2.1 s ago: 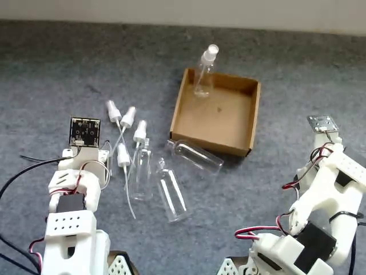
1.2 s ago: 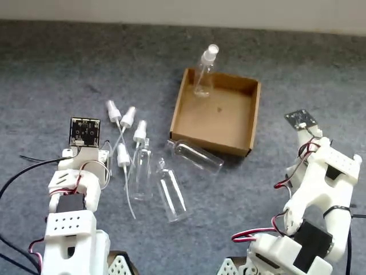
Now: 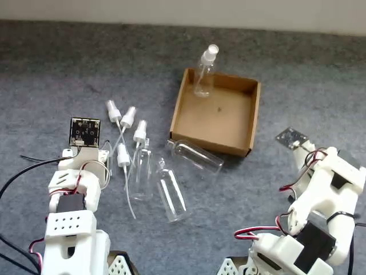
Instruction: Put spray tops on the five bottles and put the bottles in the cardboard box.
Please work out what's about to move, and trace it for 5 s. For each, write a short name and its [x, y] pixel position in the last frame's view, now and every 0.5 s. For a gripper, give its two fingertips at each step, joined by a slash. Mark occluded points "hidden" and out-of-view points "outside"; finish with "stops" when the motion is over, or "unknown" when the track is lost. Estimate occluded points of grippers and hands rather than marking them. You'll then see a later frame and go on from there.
clear plastic bottle: hidden hidden hidden hidden [320, 162] hidden hidden hidden hidden hidden [256, 176]
left gripper: [100, 142]/[107, 141] [100, 142]/[107, 141] [100, 142]/[107, 141] [100, 142]/[107, 141] [100, 142]/[107, 141] [100, 142]/[107, 141] [98, 140]/[106, 139] [96, 137]/[105, 136] [96, 132]/[106, 130] [100, 123]/[110, 121] [104, 115]/[115, 112]
right gripper: [299, 191]/[315, 180] [296, 188]/[313, 179] [300, 172]/[319, 170] [305, 158]/[325, 157] [307, 152]/[327, 149] [307, 161]/[324, 154] [299, 150]/[316, 144] [288, 134]/[307, 130] [276, 132]/[297, 128] [263, 148]/[283, 144] [250, 165]/[270, 161]

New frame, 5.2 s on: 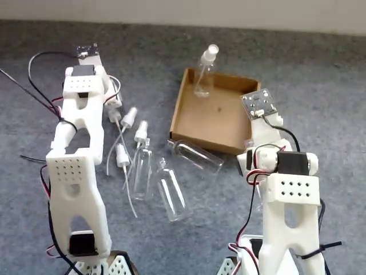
clear plastic bottle: [256, 176] [256, 176] [246, 149] [214, 142] [198, 155] [198, 158] [198, 158] [198, 158] [204, 155] stops
white spray top: [118, 126] [114, 119] [96, 93] [108, 84] [175, 81] [216, 74] [221, 69] [218, 79] [208, 95] [208, 111] [211, 125]
white spray top: [126, 171] [120, 173] [118, 174] [118, 174] [118, 174] [118, 174] [118, 174] [118, 174] [118, 174] [118, 174] hidden
left gripper: [106, 112]/[117, 109] [104, 101]/[113, 99] [86, 63]/[98, 61] [98, 54]/[117, 54] [170, 56]/[193, 61] [217, 45]/[239, 54] [221, 40]/[243, 49] [220, 54]/[241, 61] [206, 72]/[225, 79] [205, 90]/[223, 97] [212, 106]/[229, 113]
right gripper: [245, 172]/[264, 167] [245, 172]/[264, 167] [232, 142]/[255, 136] [197, 135]/[224, 124] [180, 147]/[205, 134] [181, 150]/[205, 137] [181, 150]/[205, 137] [181, 150]/[205, 137] [188, 145]/[213, 135] stops

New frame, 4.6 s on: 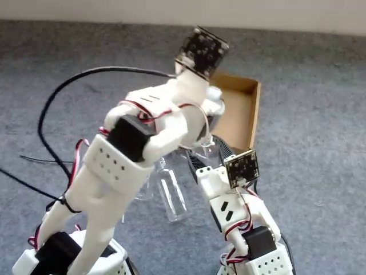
clear plastic bottle: [204, 155] [205, 155] [205, 156] [205, 155] [205, 155] [205, 155] [206, 156] [225, 144] [240, 107] [239, 97] [239, 87]
white spray top: [208, 115] [211, 127] [207, 134] [206, 134] [206, 136] [207, 138] [208, 139] [224, 128] [240, 91] [241, 81] [241, 70]
left gripper: [206, 93]/[223, 100] [210, 108]/[228, 115] [197, 102]/[221, 110] [187, 86]/[210, 93] [189, 95]/[205, 101] [194, 101]/[207, 106] [165, 98]/[179, 102] [128, 117]/[139, 119] [120, 133]/[130, 136] [121, 133]/[132, 136] [123, 133]/[133, 136]
right gripper: [189, 146]/[214, 135] [190, 145]/[216, 135] [190, 145]/[216, 135] [190, 145]/[217, 135] [190, 145]/[217, 136] [190, 145]/[217, 136] [190, 145]/[218, 136] [209, 131]/[237, 122] [224, 95]/[253, 89] [227, 84]/[252, 80] [230, 72]/[252, 71]

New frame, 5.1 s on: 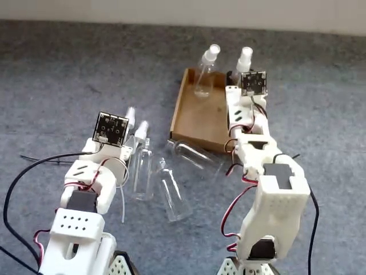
white spray top: [241, 70] [245, 70] [248, 69] stops
clear plastic bottle: [173, 192] [173, 192] [173, 192] [173, 192] [172, 192] [172, 192] [171, 192] [169, 193] [166, 195] stops
left gripper: [123, 133]/[133, 136] [123, 133]/[133, 136] [123, 133]/[133, 136] [123, 133]/[133, 136] [123, 133]/[133, 136] [123, 133]/[133, 136] [123, 133]/[133, 136] [101, 129]/[111, 130] [85, 124]/[95, 124] stops
right gripper: [230, 72]/[252, 70] [231, 72]/[256, 70] [232, 72]/[260, 70] [233, 71]/[263, 70] [236, 60]/[272, 60] [225, 72]/[264, 67] [210, 90]/[250, 79] [178, 147]/[206, 130] [182, 171]/[200, 156] [201, 180]/[215, 169] [237, 183]/[254, 177]

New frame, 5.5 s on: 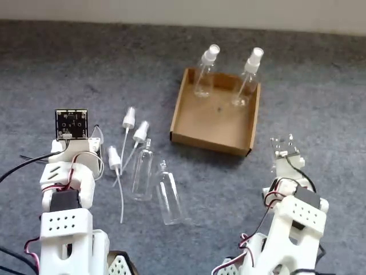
clear plastic bottle: [283, 186] hidden hidden hidden [293, 178] [285, 179] [278, 180] stops
left gripper: [86, 126]/[97, 125] [88, 127]/[99, 126] [90, 127]/[101, 127] [83, 136]/[93, 135] [72, 146]/[82, 144] stops
right gripper: [273, 186]/[292, 184] [276, 182]/[295, 180] [280, 177]/[299, 176] [283, 176]/[302, 175] [286, 175]/[304, 175] [285, 177]/[304, 178] stops

